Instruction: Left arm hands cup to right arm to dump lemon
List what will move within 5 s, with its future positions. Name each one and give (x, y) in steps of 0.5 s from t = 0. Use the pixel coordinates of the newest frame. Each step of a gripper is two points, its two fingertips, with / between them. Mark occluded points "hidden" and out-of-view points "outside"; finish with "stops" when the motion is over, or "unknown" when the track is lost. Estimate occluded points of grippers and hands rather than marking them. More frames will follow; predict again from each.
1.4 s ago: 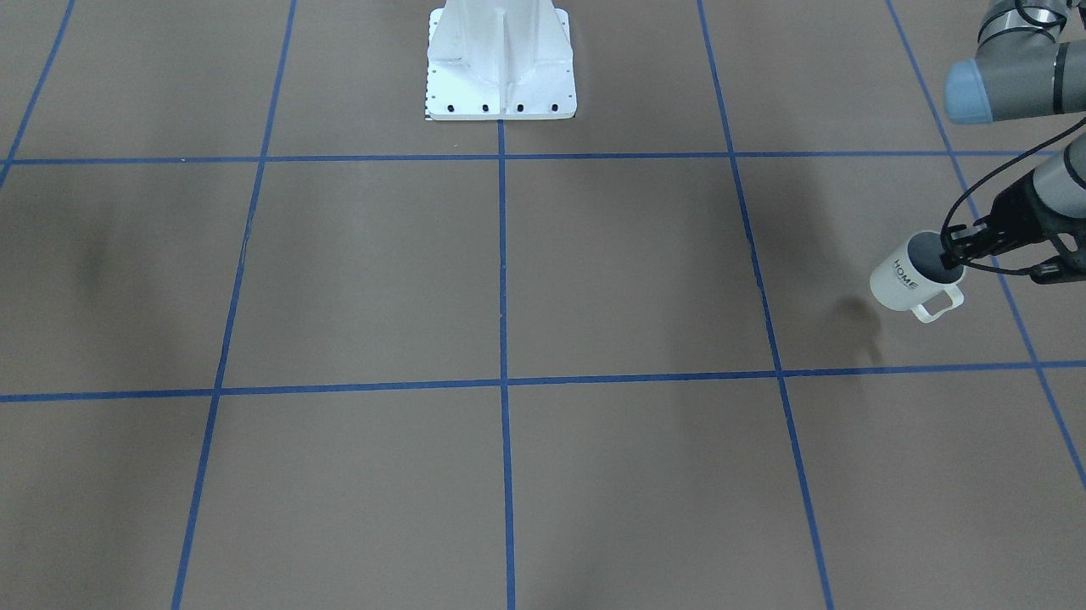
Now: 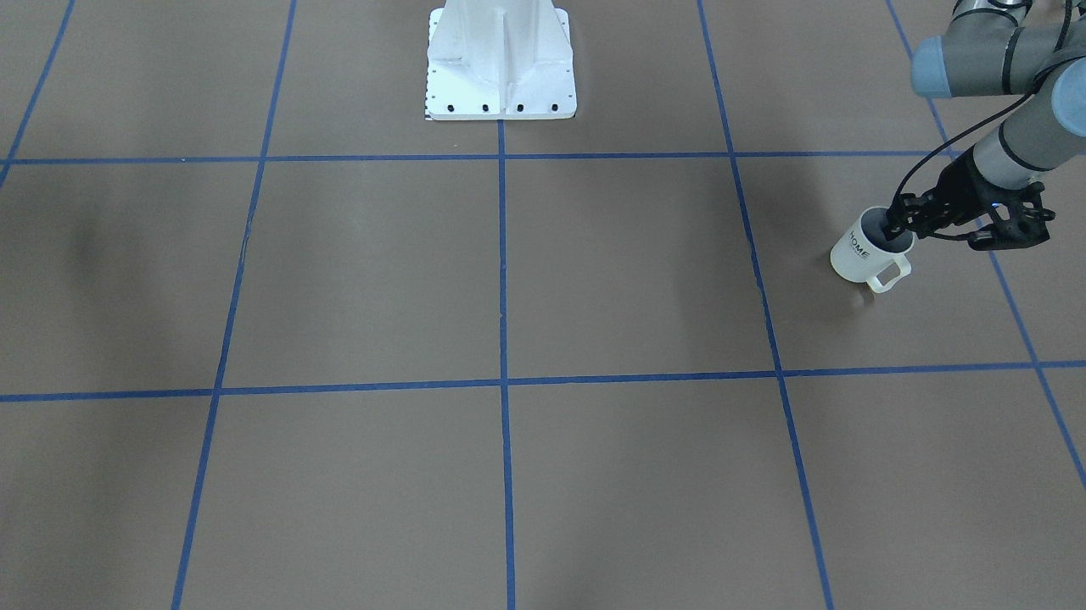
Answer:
robot's left gripper: (912, 236)/(886, 238) (973, 224)/(914, 220) outside/(1047, 227) outside outside outside outside outside outside outside outside

